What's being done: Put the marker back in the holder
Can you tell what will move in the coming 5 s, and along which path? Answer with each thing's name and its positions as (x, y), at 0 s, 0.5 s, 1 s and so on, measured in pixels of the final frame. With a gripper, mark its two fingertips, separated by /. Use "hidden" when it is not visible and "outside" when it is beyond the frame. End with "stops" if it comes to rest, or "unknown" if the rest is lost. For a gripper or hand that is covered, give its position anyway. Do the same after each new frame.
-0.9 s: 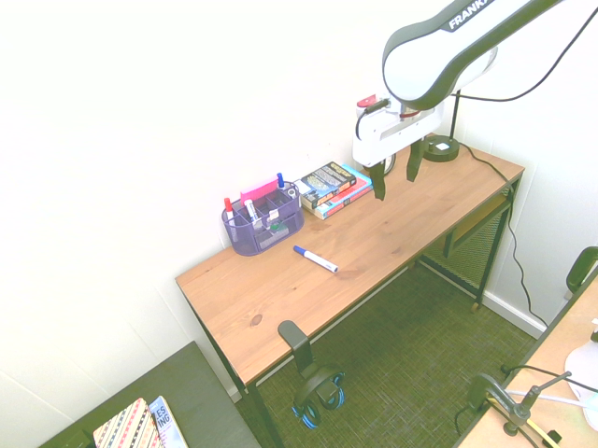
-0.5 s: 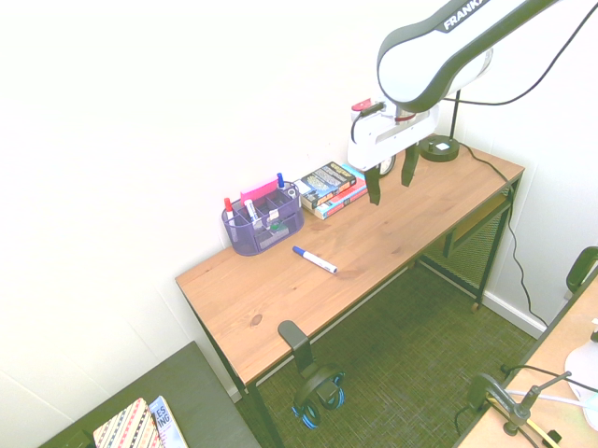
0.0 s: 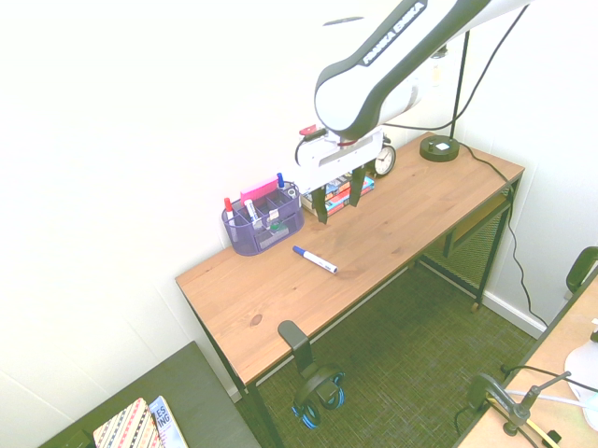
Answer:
white marker with blue cap: (315, 259) (315, 259) (315, 259) (315, 259) (315, 259) (315, 259) (316, 259) (311, 256) (292, 237) (260, 207) (244, 202)
robot gripper: (323, 223)/(354, 206) (307, 245)/(335, 228) (307, 255)/(335, 237) (304, 263)/(331, 245) (302, 267)/(328, 248) (303, 264)/(323, 251) (307, 261)/(317, 254) (303, 256)/(311, 251) (284, 236)/(291, 230) (253, 205)/(261, 199) (237, 200)/(246, 194)

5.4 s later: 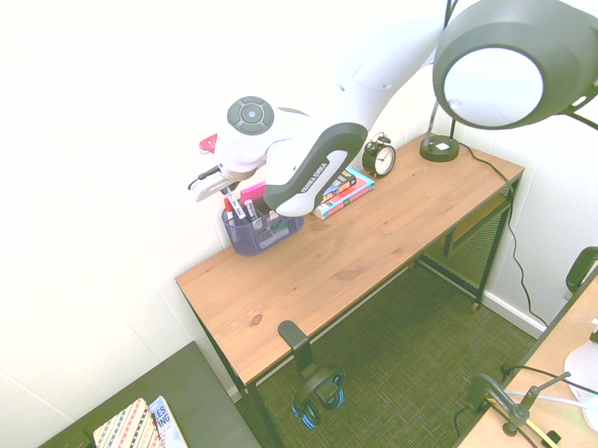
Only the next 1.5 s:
white marker with blue cap: (231, 199) (232, 207) (234, 214) (240, 232)
robot gripper: (225, 195)/(234, 189) (225, 204)/(234, 199) (223, 205)/(239, 196) (218, 205)/(250, 188)

